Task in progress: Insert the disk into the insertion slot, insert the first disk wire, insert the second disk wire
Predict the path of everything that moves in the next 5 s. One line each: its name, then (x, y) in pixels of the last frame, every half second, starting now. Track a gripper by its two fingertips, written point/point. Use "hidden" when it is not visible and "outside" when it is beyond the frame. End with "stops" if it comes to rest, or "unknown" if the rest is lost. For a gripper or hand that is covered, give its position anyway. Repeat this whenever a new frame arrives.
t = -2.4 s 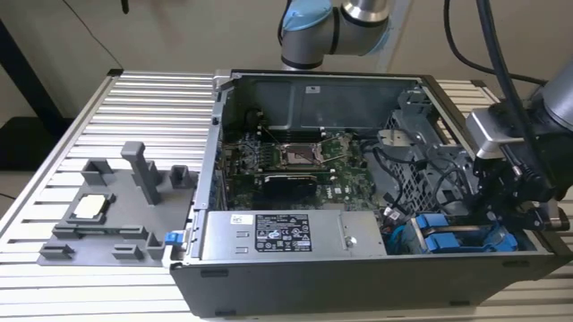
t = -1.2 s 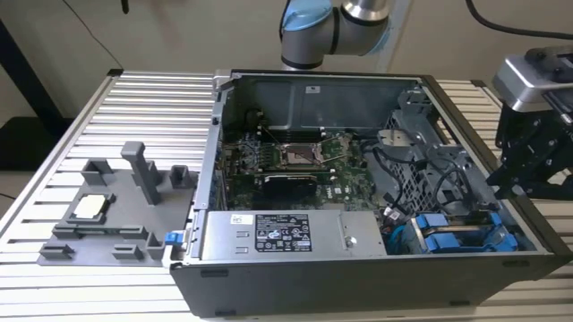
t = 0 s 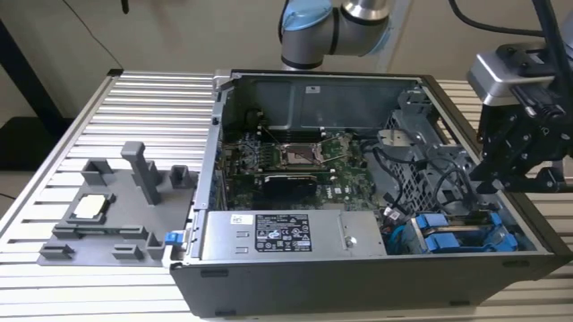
gripper: (479, 178)/(486, 189) (467, 174)/(473, 185) (455, 167)/(460, 179) (444, 160)/(448, 171) (433, 154)/(436, 165) (425, 150)/(429, 161) (423, 156)/(428, 167) (418, 156)/(422, 166) stops

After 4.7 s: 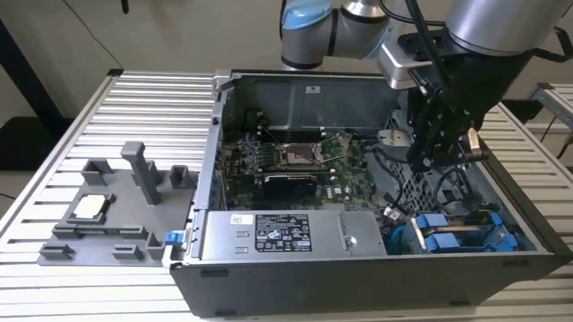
black disk cable: (390, 166) (391, 166) (391, 166) (392, 166) (392, 165) (393, 165) (398, 166) (403, 166) (408, 168) (413, 171) (416, 173)
gripper: (415, 160)/(421, 169) (415, 159)/(421, 169) (415, 159)/(420, 169) (416, 162)/(419, 166) (416, 162)/(419, 166) (417, 162)/(419, 166) (425, 166)/(427, 170) (433, 173)/(436, 177) (439, 180)/(442, 184) (444, 185)/(447, 190) (448, 188)/(451, 192)

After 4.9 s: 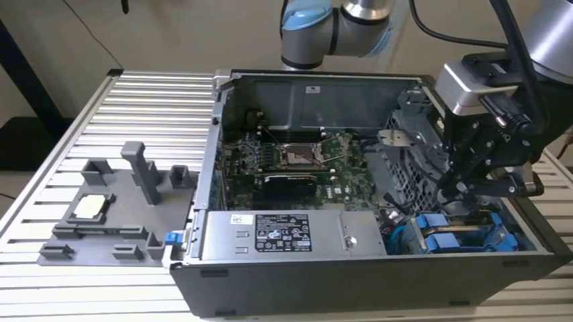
black disk cable: (415, 173) (418, 174) (421, 175) (424, 177) (426, 179) (428, 180) (429, 182) stops
gripper: (447, 187)/(450, 192) (452, 188)/(455, 193) (457, 190)/(460, 194) (462, 191)/(464, 196) (466, 193)/(469, 197) (465, 195)/(468, 200) (468, 200)/(471, 205) (468, 206)/(470, 211) stops

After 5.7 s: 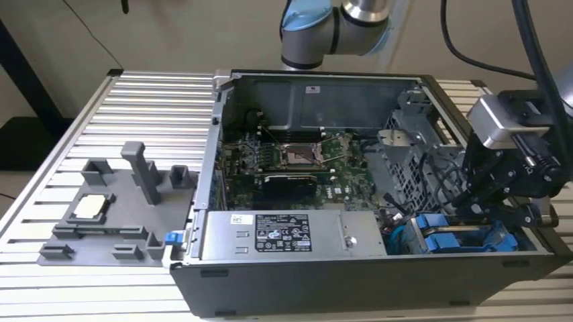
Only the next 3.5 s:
gripper: (462, 206)/(464, 210) (462, 207)/(465, 211) (462, 208)/(464, 213) (460, 210)/(462, 215) (460, 211)/(462, 215) (459, 206)/(464, 216) (465, 200)/(470, 210) (473, 190)/(478, 201)

